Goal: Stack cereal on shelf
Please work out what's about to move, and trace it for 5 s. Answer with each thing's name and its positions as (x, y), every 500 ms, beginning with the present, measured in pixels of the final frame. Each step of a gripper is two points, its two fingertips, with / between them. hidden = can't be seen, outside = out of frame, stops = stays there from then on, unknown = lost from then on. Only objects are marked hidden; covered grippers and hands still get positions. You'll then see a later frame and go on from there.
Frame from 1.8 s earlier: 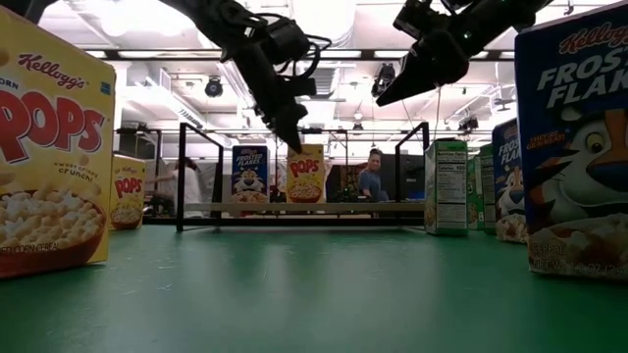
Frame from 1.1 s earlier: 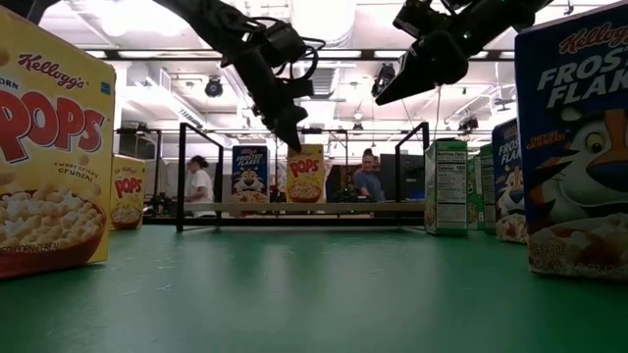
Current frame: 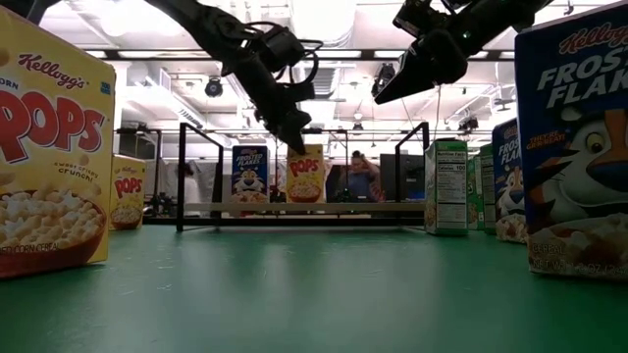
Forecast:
robot's left gripper: (302, 152)/(302, 152) (307, 150)/(307, 150) (316, 153)/(316, 153) (317, 154)/(317, 154) (315, 157)/(315, 157) (312, 167)/(312, 167) (305, 173)/(305, 173) (305, 173)/(305, 173) (305, 173)/(305, 173) (304, 172)/(304, 172) (321, 120)/(321, 120)

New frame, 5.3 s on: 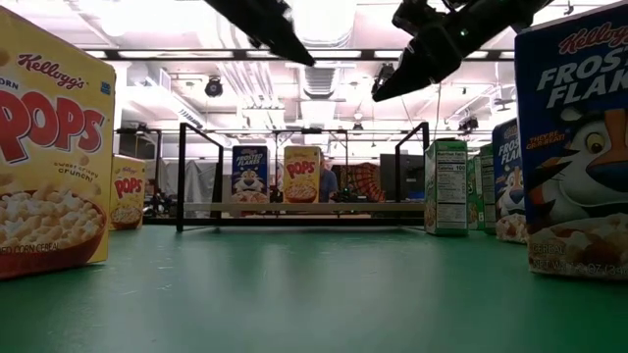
robot's left gripper: (313, 64)/(313, 64) (263, 28)/(263, 28) (238, 24)/(238, 24) (237, 36)/(237, 36) (236, 41)/(236, 41) stops
robot's right gripper: (374, 98)/(374, 98) (366, 84)/(366, 84) (379, 69)/(379, 69) (452, 102)/(452, 102) (437, 116)/(458, 121) (430, 152)/(460, 151) (432, 144)/(459, 145) (430, 145)/(459, 145) (431, 153)/(455, 153) (437, 146)/(467, 144) (431, 154)/(459, 153)

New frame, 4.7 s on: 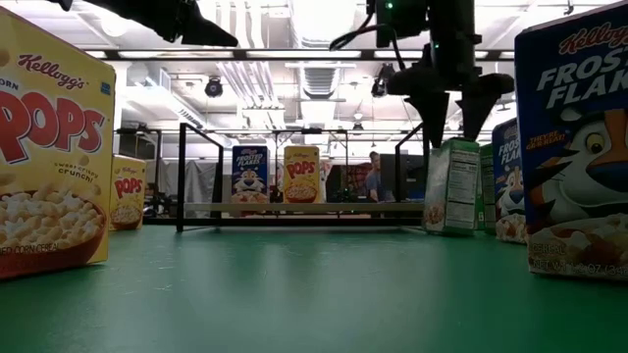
green Apple Jacks box: (451, 186) (447, 187) (437, 181) (397, 145) (355, 116) (356, 139) (355, 151) (352, 161) (350, 172) (350, 172) (355, 173)
robot's right gripper: (439, 147)/(468, 146) (429, 159)/(456, 159) (431, 157)/(450, 158) (366, 103)/(382, 116) (346, 76)/(355, 86) (349, 108)/(353, 111) (353, 136)/(354, 136) (351, 139)/(351, 138) (348, 127)/(350, 127) (342, 142)/(342, 142) (348, 148)/(348, 147)

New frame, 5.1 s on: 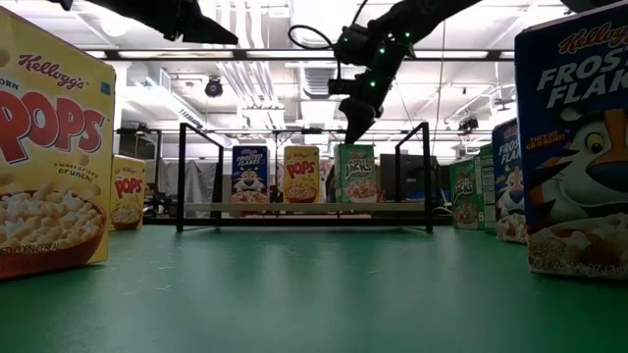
robot's right gripper: (349, 148)/(349, 147) (355, 148)/(355, 148) (353, 136)/(353, 135) (357, 133)/(358, 133) (368, 162)/(368, 162) (362, 162)/(362, 162) (361, 169)/(361, 169) (358, 167)/(358, 167) (368, 173)/(368, 173) (367, 186)/(367, 186) (366, 185)/(366, 185)

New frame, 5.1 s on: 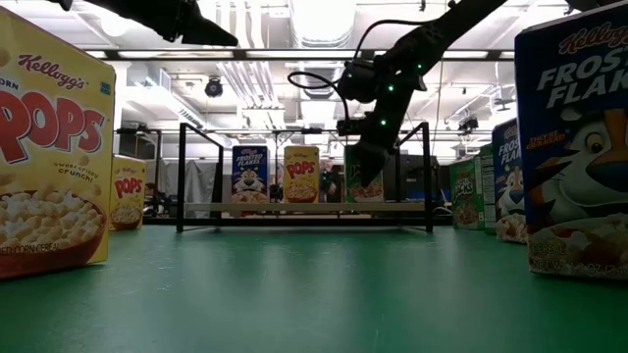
robot's right gripper: (365, 185)/(365, 185) (364, 185)/(364, 185) (358, 185)/(358, 185) (355, 178)/(355, 177) (362, 178)/(362, 178) (364, 181)/(364, 180) (348, 172)/(348, 172) (354, 173)/(354, 173) (369, 178)/(369, 177) (366, 177)/(366, 176) (361, 147)/(361, 147)

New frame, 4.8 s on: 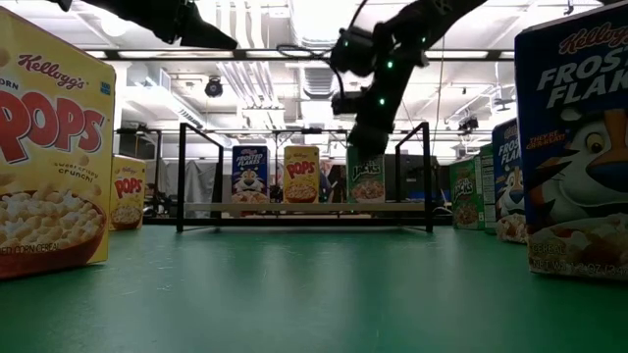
robot's left gripper: (236, 46)/(236, 46) (235, 48)/(235, 48) (220, 64)/(220, 64) (165, 81)/(165, 81) (125, 123)/(125, 123) (122, 139)/(129, 139) (119, 151)/(135, 153) (121, 163)/(135, 167) (118, 160)/(133, 164) (116, 167)/(130, 172) (115, 171)/(125, 175)
robot's right gripper: (361, 162)/(362, 161) (361, 138)/(361, 138) (361, 118)/(361, 118) (368, 114)/(368, 114) (372, 122)/(372, 122) (369, 112)/(369, 112) (372, 117)/(372, 116) stops

